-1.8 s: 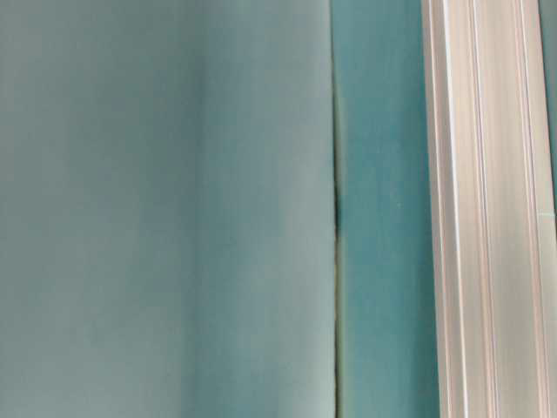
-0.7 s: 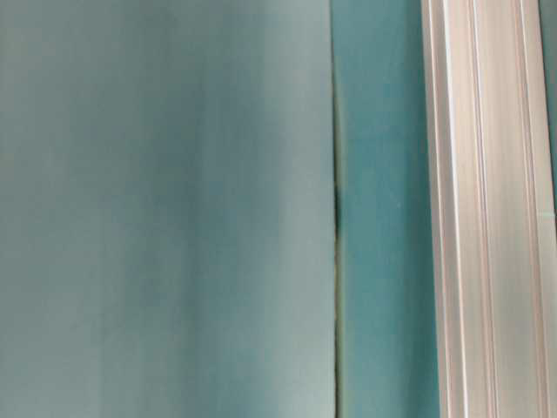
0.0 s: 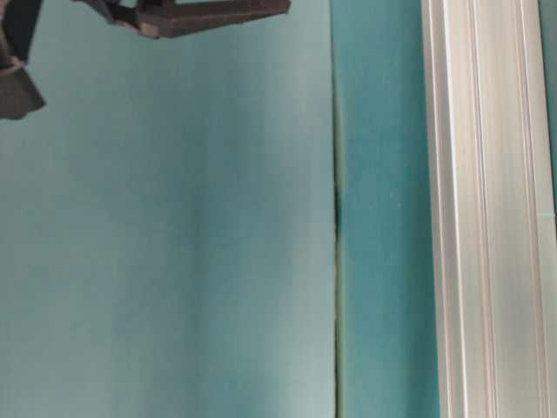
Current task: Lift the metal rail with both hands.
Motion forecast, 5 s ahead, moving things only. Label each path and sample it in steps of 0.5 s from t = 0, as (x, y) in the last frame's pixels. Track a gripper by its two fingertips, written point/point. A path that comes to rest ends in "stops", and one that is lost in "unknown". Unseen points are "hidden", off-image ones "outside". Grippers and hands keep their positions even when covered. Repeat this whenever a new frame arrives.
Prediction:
silver metal rail: (493, 213) (493, 213) (493, 213) (493, 213) (492, 213) (467, 213) (283, 213) (94, 214) (49, 213) (119, 208) (245, 202)
right gripper: (289, 5)/(270, 2) (358, 8)/(337, 2) (425, 9)/(403, 3) (478, 10)/(454, 6) (481, 8)/(462, 6) (459, 5)/(445, 4) (293, 7)/(280, 4) outside outside outside outside

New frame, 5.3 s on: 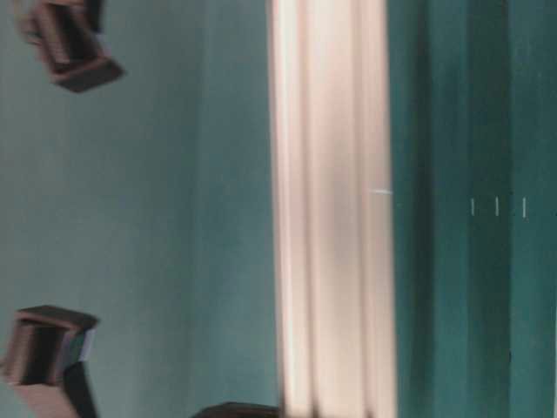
silver metal rail: (333, 196) (432, 206) (476, 209) (486, 212) (492, 212) stops
right gripper: outside outside outside outside outside outside outside outside (461, 0)/(440, 0) (348, 6)/(333, 3) (256, 10)/(245, 4)

